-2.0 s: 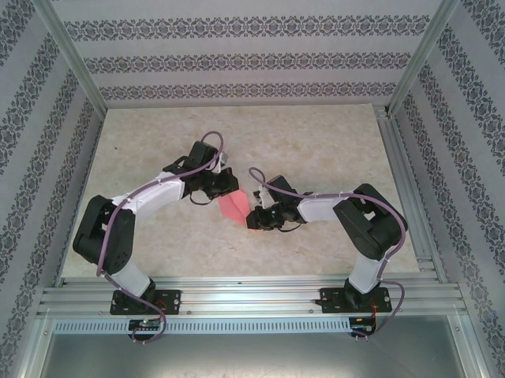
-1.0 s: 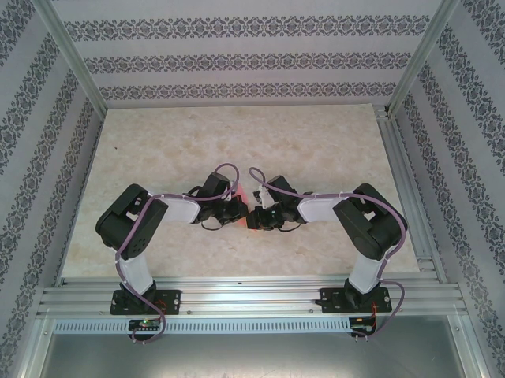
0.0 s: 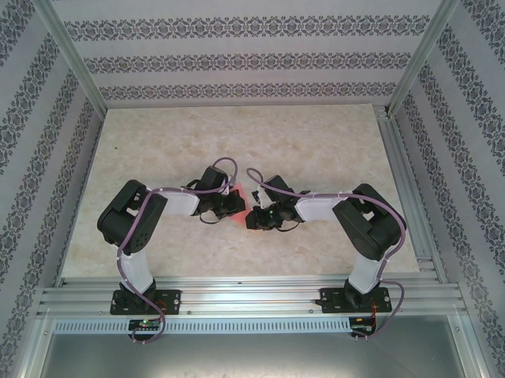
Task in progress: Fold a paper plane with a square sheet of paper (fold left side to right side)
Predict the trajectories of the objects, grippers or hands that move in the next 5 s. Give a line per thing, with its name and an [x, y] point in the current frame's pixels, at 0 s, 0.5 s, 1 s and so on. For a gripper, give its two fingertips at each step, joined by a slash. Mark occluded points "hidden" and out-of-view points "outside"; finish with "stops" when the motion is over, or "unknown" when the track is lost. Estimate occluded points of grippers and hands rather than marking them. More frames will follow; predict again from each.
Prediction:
pink folded paper: [234, 203] [234, 203] [233, 202] [233, 202] [234, 203] [235, 204] [237, 204] [238, 202] [241, 185] [247, 167] [246, 167]
robot's left gripper: [244, 208]/[244, 208] [234, 198]/[234, 198] [228, 192]/[228, 192] [216, 184]/[216, 184] [190, 169]/[197, 163] [213, 198]/[221, 191] [224, 200]/[231, 194] [234, 192]/[235, 191] [242, 163]/[242, 163] [242, 152]/[243, 152] [244, 153]/[244, 153]
robot's right gripper: [246, 228]/[250, 229] [246, 228]/[250, 229] [245, 227]/[249, 228] [245, 227]/[249, 228] [244, 223]/[250, 223] [272, 190]/[284, 191] [288, 192]/[300, 195] [289, 195]/[300, 198] [273, 189]/[284, 195] [255, 186]/[261, 188] [249, 181]/[250, 183]

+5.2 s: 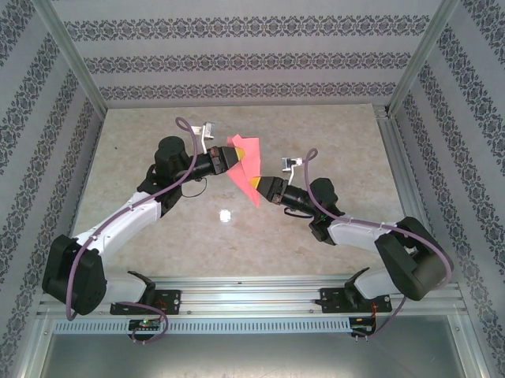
pink folded paper: [245, 167] [267, 165] [268, 181] [269, 196] [270, 202] [270, 202] [270, 204] [269, 206] [267, 204] [265, 202] [264, 201]
robot's left gripper: [244, 153]/[244, 153] [208, 153]/[220, 149] [171, 176]/[186, 166] [172, 180]/[187, 170] [202, 196]/[215, 191] [240, 204]/[251, 198] [252, 194]/[259, 190] [256, 190]/[257, 190] [257, 189]/[258, 189] [258, 186]/[258, 186] [258, 183]/[258, 183]
robot's right gripper: [250, 182]/[250, 182] [269, 181]/[270, 181] [278, 198]/[279, 197] [260, 219]/[269, 208] [269, 202]/[298, 194] [301, 199]/[321, 208] [291, 207]/[303, 215] [287, 203]/[296, 211] [281, 202]/[289, 210] [273, 202]/[280, 210] [271, 199]/[277, 206]

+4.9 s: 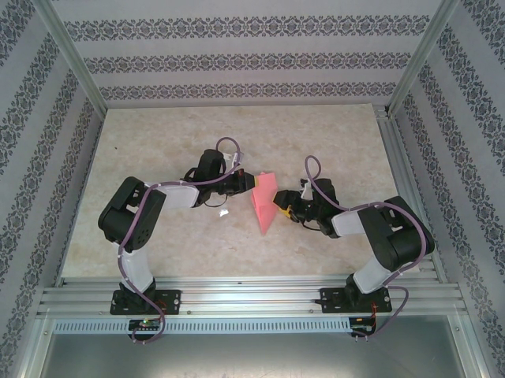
robot's left gripper: [257, 183]/[257, 183] [257, 184]/[258, 184] [246, 181]/[258, 179] [236, 199]/[252, 208] [256, 222]/[271, 234] [260, 224]/[264, 227] [261, 226]/[262, 226] [260, 228]/[260, 228] [259, 229]/[260, 229] [261, 221]/[270, 228] [269, 208]/[280, 216]
robot's right gripper: [271, 200]/[278, 207] [272, 201]/[274, 204] [274, 202]/[274, 202] [277, 204]/[277, 204] [277, 205]/[277, 205] [277, 204]/[277, 204] [282, 196]/[290, 203] [279, 200]/[287, 204] [273, 202]/[280, 207] [269, 199]/[276, 204] [269, 199]/[276, 204]

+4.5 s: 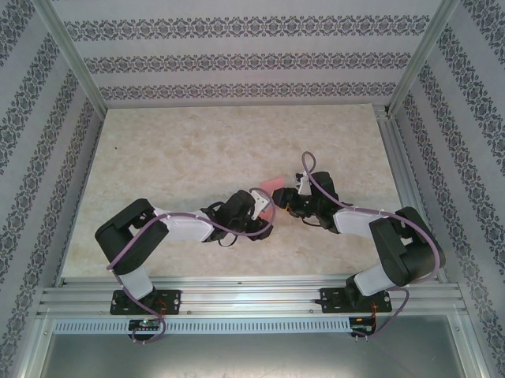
robot's left gripper: [261, 222]/[270, 228] [269, 208]/[280, 216] [271, 210]/[275, 213] [267, 207]/[267, 208] [266, 208]/[266, 208] [265, 204]/[265, 204] [258, 204]/[259, 204] [260, 204]/[260, 204] [265, 208]/[265, 208] stops
robot's right gripper: [269, 199]/[276, 204] [269, 199]/[276, 204] [270, 198]/[276, 204] [277, 197]/[284, 204] [291, 196]/[293, 198] [285, 190]/[286, 191] [276, 184]/[279, 186] [272, 187]/[274, 189] [272, 191]/[275, 193] [279, 187]/[282, 190] [267, 194]/[270, 196]

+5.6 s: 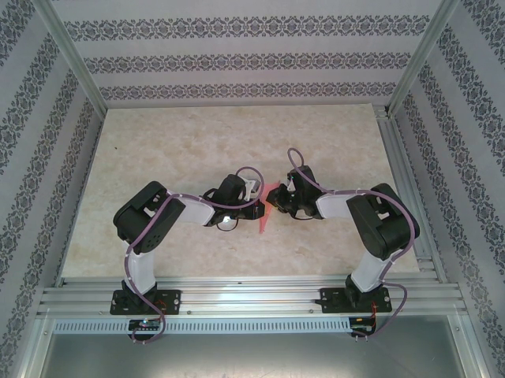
robot's left gripper: [265, 211]/[265, 211] [265, 212]/[266, 212] [258, 218]/[265, 219] [266, 211]/[270, 211] [267, 218]/[270, 217] [273, 223]/[275, 223] [277, 225]/[280, 225] [279, 225]/[281, 225] [282, 233]/[284, 234] stops
robot's right gripper: [266, 200]/[269, 202] [267, 202]/[269, 204] [267, 202]/[269, 204] [266, 202]/[269, 203] [266, 202]/[268, 204] [266, 202]/[268, 204] [266, 202]/[269, 203] [269, 200]/[272, 202] [289, 183]/[290, 184] [274, 208]/[275, 208] [272, 200]/[272, 201]

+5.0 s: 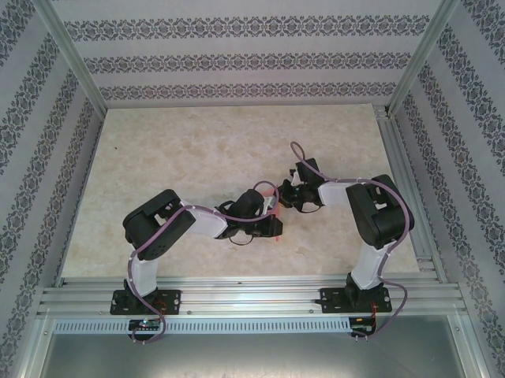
pink folded paper: [271, 208] [276, 193] [277, 191] [277, 198] [277, 205] [275, 205] [271, 206] [270, 206] [269, 206] [268, 204] [267, 202]
robot's left gripper: [281, 232]/[283, 232] [282, 233]/[284, 233] [263, 213]/[266, 213] [255, 202]/[258, 201] [297, 205]/[303, 204] [287, 213]/[293, 212] [275, 217]/[279, 217] [276, 218]/[279, 218] [275, 218]/[277, 218] [271, 216]/[273, 216] [270, 214]/[271, 214]
robot's right gripper: [272, 200]/[272, 200] [278, 178]/[279, 178] [276, 185]/[278, 186] [270, 181]/[274, 184] [300, 178]/[303, 181] [314, 185]/[318, 188] [306, 188]/[309, 190] [278, 193]/[280, 194] [268, 197]/[270, 198] [265, 193]/[267, 194] [266, 184]/[267, 185]

